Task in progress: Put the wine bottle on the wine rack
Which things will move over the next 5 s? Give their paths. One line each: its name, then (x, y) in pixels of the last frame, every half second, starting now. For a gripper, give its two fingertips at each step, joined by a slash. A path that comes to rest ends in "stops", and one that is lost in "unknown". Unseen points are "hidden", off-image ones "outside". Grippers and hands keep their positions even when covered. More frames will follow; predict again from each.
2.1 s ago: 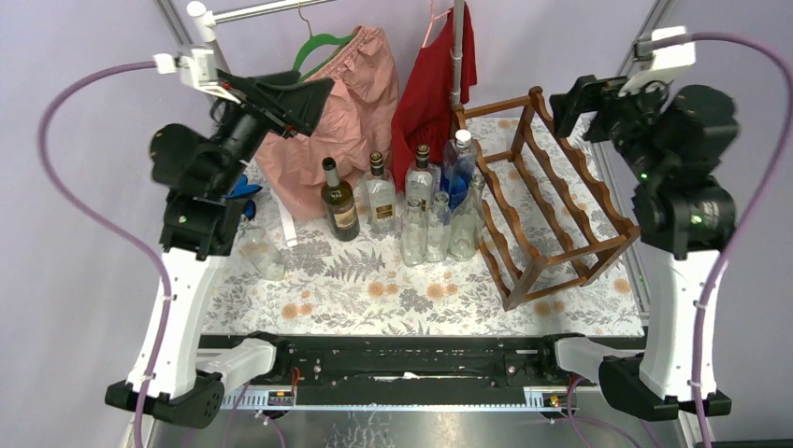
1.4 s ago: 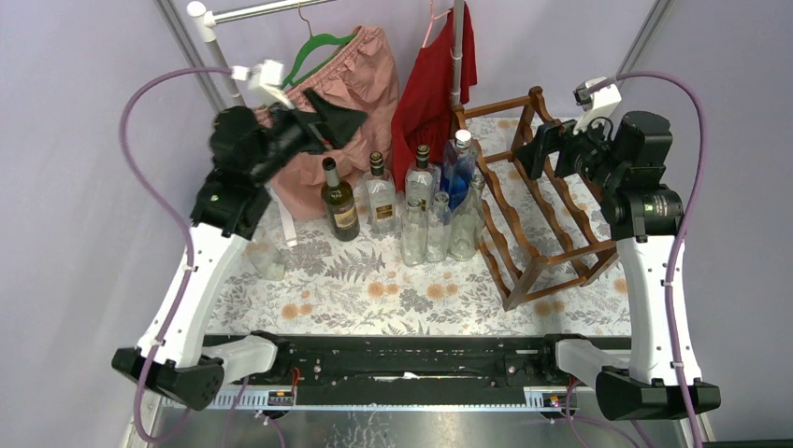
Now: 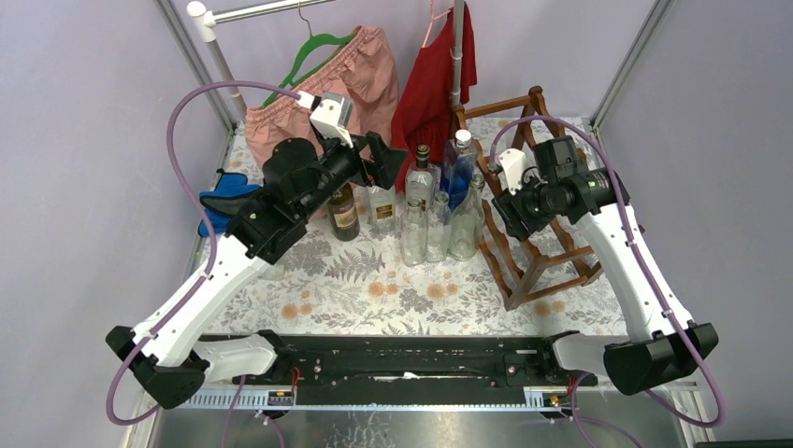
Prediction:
wooden wine rack: (543, 198) (553, 194) (556, 182) (555, 175) (554, 169) (553, 163) (553, 163) (556, 165) (565, 174) (575, 177) (581, 164)
robot's right gripper: (509, 232)/(526, 217) (534, 223)/(542, 218) (553, 213)/(559, 208) (565, 196)/(571, 191) (570, 190)/(576, 185) (557, 178)/(572, 165) (547, 180)/(562, 166) (542, 178)/(545, 175) (547, 176)/(552, 173) (565, 174)/(569, 172) (567, 164)/(571, 162)

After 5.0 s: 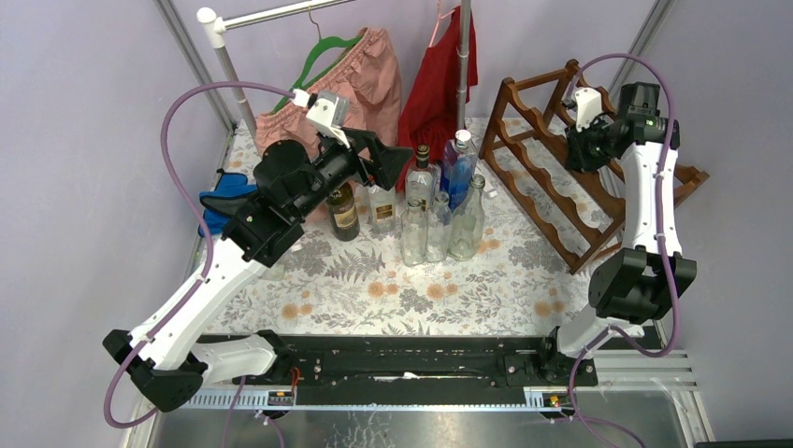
wooden wine rack: (582, 165) (568, 161) (551, 156) (543, 150) (544, 145) stops
clothes rail with pink shorts and red top: (361, 103) (353, 103) (339, 105) (330, 106) stops
robot's left gripper: (380, 135)/(416, 150) (384, 136)/(419, 151) (383, 135)/(418, 151) (379, 134)/(415, 148) (379, 134)/(415, 148) (381, 134)/(417, 149) (399, 133)/(430, 148) (457, 160)/(491, 174) (474, 175)/(501, 188) (472, 179)/(492, 189) (474, 194)/(487, 200)
robot's right gripper: (568, 164)/(572, 162) (553, 172)/(557, 169) (532, 170)/(535, 165) (529, 164)/(532, 160) (537, 161)/(539, 156) (537, 159)/(541, 152) (528, 144)/(552, 114) (514, 210)/(539, 182) (523, 211)/(553, 195) (521, 212)/(551, 197) (519, 218)/(548, 200)

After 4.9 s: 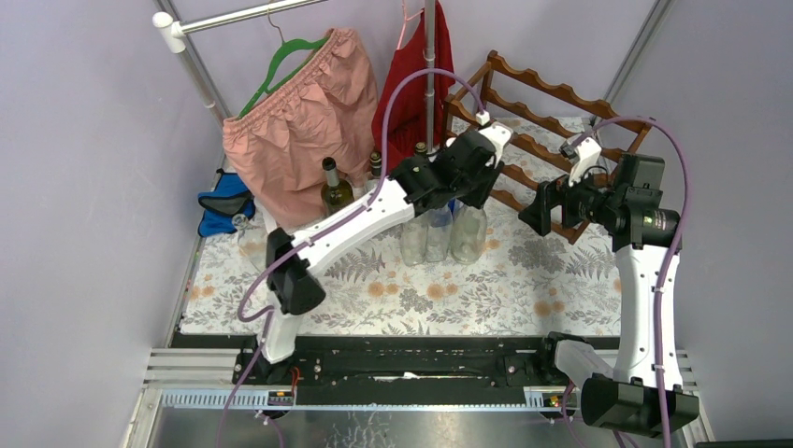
clear glass wine bottle: (470, 228) (475, 266) (486, 262) (489, 261) (493, 260) (494, 265) (491, 281) (494, 301) (492, 298) (490, 288) (488, 280)
robot's left gripper: (478, 189)/(490, 196) (462, 219)/(475, 222) (467, 220)/(480, 220) (472, 223)/(485, 221) (467, 231)/(480, 229) (466, 237)/(478, 235) (462, 238)/(482, 232) (433, 298)/(455, 296) (428, 283)/(448, 284) (449, 284)/(472, 283) (464, 304)/(484, 304)
robot's right gripper: (521, 214)/(550, 198) (501, 268)/(515, 239) (486, 275)/(499, 244) (482, 269)/(497, 238) (483, 277)/(497, 244) (485, 284)/(496, 252) (495, 299)/(499, 264) (510, 307)/(498, 272) (514, 291)/(495, 260) (520, 280)/(497, 250) (517, 274)/(495, 243)

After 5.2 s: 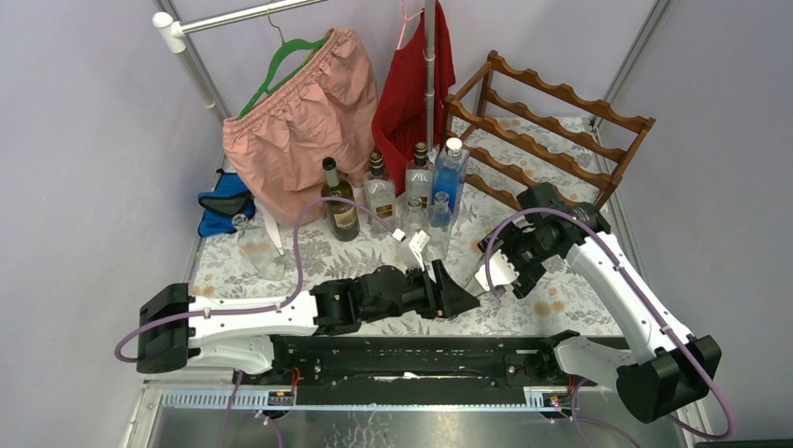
clear glass wine bottle: (487, 276) (482, 279) (481, 278) (481, 278) (479, 277) (477, 275) (498, 313) (498, 309) stops
robot's left gripper: (466, 304)/(481, 304) (465, 308)/(481, 308) (466, 308)/(477, 308) (465, 310)/(474, 310) (465, 311)/(473, 312) (458, 316)/(465, 315) (450, 326)/(458, 326) (451, 324)/(458, 322) (450, 323)/(457, 320) (452, 324)/(458, 322) (453, 331)/(463, 326)
robot's right gripper: (512, 273)/(490, 244) (505, 272)/(482, 243) (506, 272)/(484, 243) (507, 270)/(485, 240) (508, 272)/(485, 243) (504, 274)/(482, 241) (485, 255)/(475, 212) (488, 306)/(479, 267) (491, 326)/(483, 289) (489, 325)/(482, 291) (490, 319)/(477, 286)

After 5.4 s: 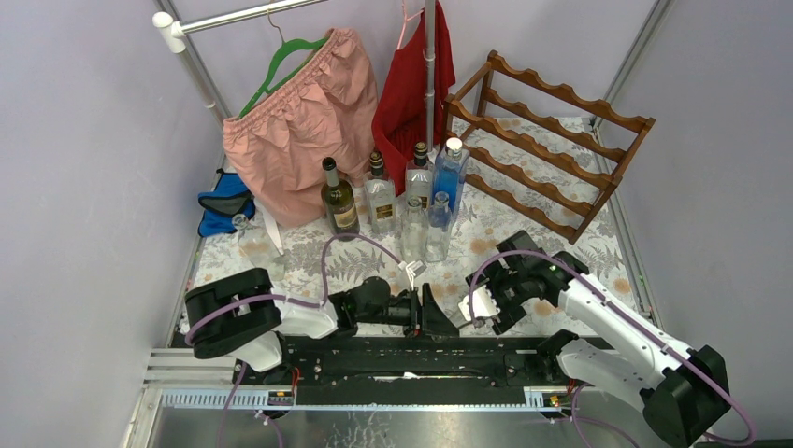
clear glass wine bottle: (492, 307) (476, 313) (471, 311) (471, 310) (472, 310) (473, 309) (470, 309) (471, 308) stops

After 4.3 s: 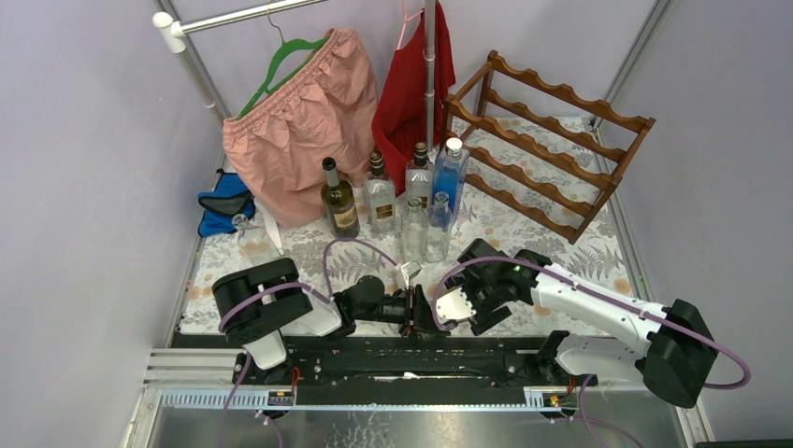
clear glass wine bottle: (473, 306) (475, 306) (477, 301) (482, 292) (492, 292) (498, 280) (506, 270) (516, 263) (528, 255) (534, 249) (538, 245)
robot's left gripper: (448, 338)/(453, 334) (445, 339)/(448, 335) (442, 339)/(446, 335) (443, 330)/(447, 327) (451, 324)/(456, 321) (459, 315)/(463, 312) (468, 308)/(473, 305) (483, 301)/(488, 298) (497, 292)/(502, 288) (502, 286)/(506, 281) (508, 276)/(512, 272)
robot's right gripper: (485, 313)/(468, 283) (484, 317)/(468, 284) (462, 300)/(448, 260) (468, 251)/(474, 209) (475, 238)/(486, 200) (476, 235)/(490, 199) (481, 221)/(498, 186) (491, 210)/(512, 178) (494, 211)/(516, 180) stops

